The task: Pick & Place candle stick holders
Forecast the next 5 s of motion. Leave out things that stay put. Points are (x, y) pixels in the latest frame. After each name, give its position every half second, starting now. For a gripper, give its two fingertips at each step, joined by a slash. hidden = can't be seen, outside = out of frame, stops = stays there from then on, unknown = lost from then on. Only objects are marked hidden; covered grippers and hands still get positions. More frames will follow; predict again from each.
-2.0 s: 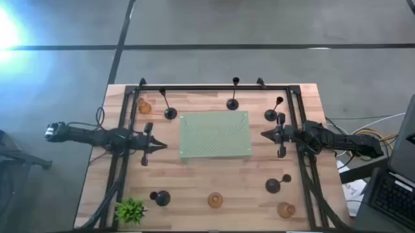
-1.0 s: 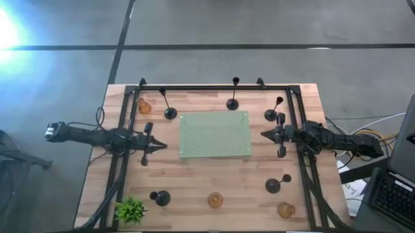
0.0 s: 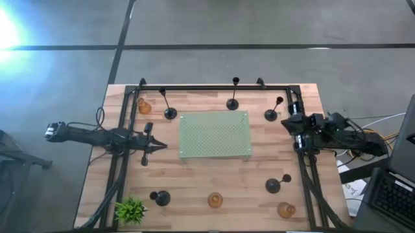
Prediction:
tall black candlestick holder: (233, 96) (233, 96) (233, 96) (233, 96) (233, 96) (234, 95) (239, 85) (233, 93) (224, 106) (217, 111) (215, 108)
robot's right gripper: (280, 122)/(280, 122) (244, 107)/(244, 107) (239, 89)/(240, 85) (235, 93)/(238, 85) (232, 91)/(235, 85) (232, 86)/(233, 85) (238, 77)/(238, 77) (241, 73)/(241, 73) (226, 102)/(226, 102) (215, 102)/(215, 102) (213, 100)/(213, 100)

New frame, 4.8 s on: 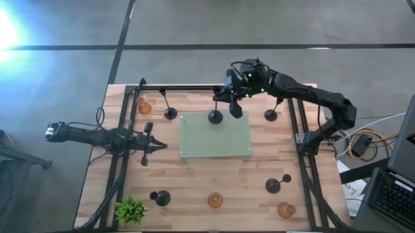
robot's left gripper: (167, 146)/(167, 147) (167, 146)/(167, 147) (167, 146)/(167, 147) (167, 146)/(167, 147) (167, 146)/(167, 147) (167, 146)/(167, 147) (167, 146)/(167, 147) (167, 146)/(167, 147) (167, 146)/(167, 147) (167, 144)/(167, 145) (164, 127)/(164, 128)
robot's right gripper: (214, 99)/(214, 99) (212, 100)/(212, 99) (213, 101)/(213, 100) (214, 104)/(213, 98) (231, 100)/(232, 92) (253, 121)/(252, 115) (258, 143)/(256, 139) (253, 148)/(252, 146) (249, 139)/(248, 138) stops

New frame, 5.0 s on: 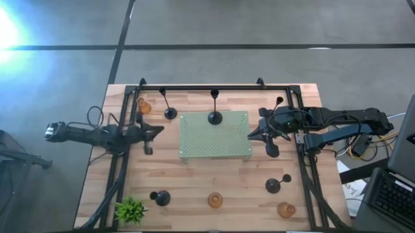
robot's left gripper: (164, 127)/(164, 128) (157, 114)/(158, 115) (153, 107)/(158, 111) (154, 105)/(159, 108) stops
robot's right gripper: (248, 138)/(248, 137) (247, 138)/(247, 137) (246, 136)/(246, 134) (245, 145)/(244, 144) (233, 160)/(233, 160) (227, 184)/(227, 184) (222, 185)/(222, 185) (221, 190)/(220, 187) (231, 196)/(229, 190) (235, 198)/(233, 194) (229, 202)/(226, 195)

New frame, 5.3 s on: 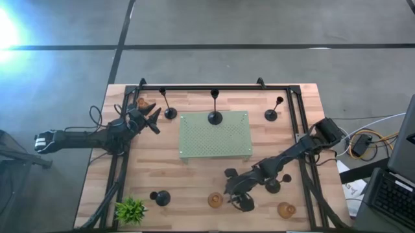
amber glass candle holder: (215, 200) (215, 200) (215, 200) (217, 202) (218, 204) (219, 201) (217, 176) (215, 152) (215, 137) (215, 132) (215, 130)
robot's right gripper: (227, 202)/(224, 195) (222, 201)/(218, 191) (219, 201)/(215, 191) (216, 209)/(211, 199) (214, 209)/(211, 203) (217, 205)/(214, 201) (212, 175)/(210, 170) (209, 142)/(210, 138) (212, 134)/(214, 130) (212, 129)/(214, 125) (212, 128)/(214, 124)

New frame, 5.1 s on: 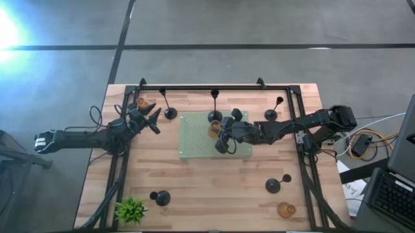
black candlestick holder: (168, 106) (168, 106) (168, 106) (168, 106) (168, 106) (168, 105) (166, 105) (165, 104) (162, 101) (163, 107) (176, 136)
robot's left gripper: (156, 105)/(161, 109) (156, 105)/(161, 109) (156, 105)/(161, 109) (156, 105)/(161, 109) (156, 105)/(161, 109) (158, 105)/(163, 109) (160, 98)/(166, 100) (164, 93)/(169, 94) (167, 90)/(167, 90) (162, 88)/(162, 88) (181, 132)/(181, 132)
robot's right gripper: (212, 127)/(214, 123) (211, 129)/(214, 124) (211, 133)/(215, 123) (213, 132)/(217, 123) (225, 136)/(229, 126) (244, 140)/(246, 132) (249, 135)/(251, 127) (251, 130)/(253, 123) stops

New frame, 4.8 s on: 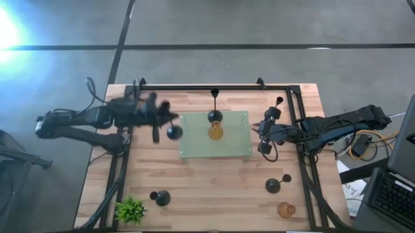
black candlestick holder: (171, 122) (184, 157) (201, 154) (211, 141) (213, 141) (215, 140) stops
robot's left gripper: (176, 114)/(176, 114) (188, 151)/(188, 151) (206, 147)/(206, 147) (217, 133)/(217, 133) (220, 132)/(220, 132) (221, 131)/(221, 131) (223, 132)/(223, 132) (223, 131)/(223, 133) (223, 131)/(223, 135) (214, 129)/(215, 137) (195, 131)/(196, 138)

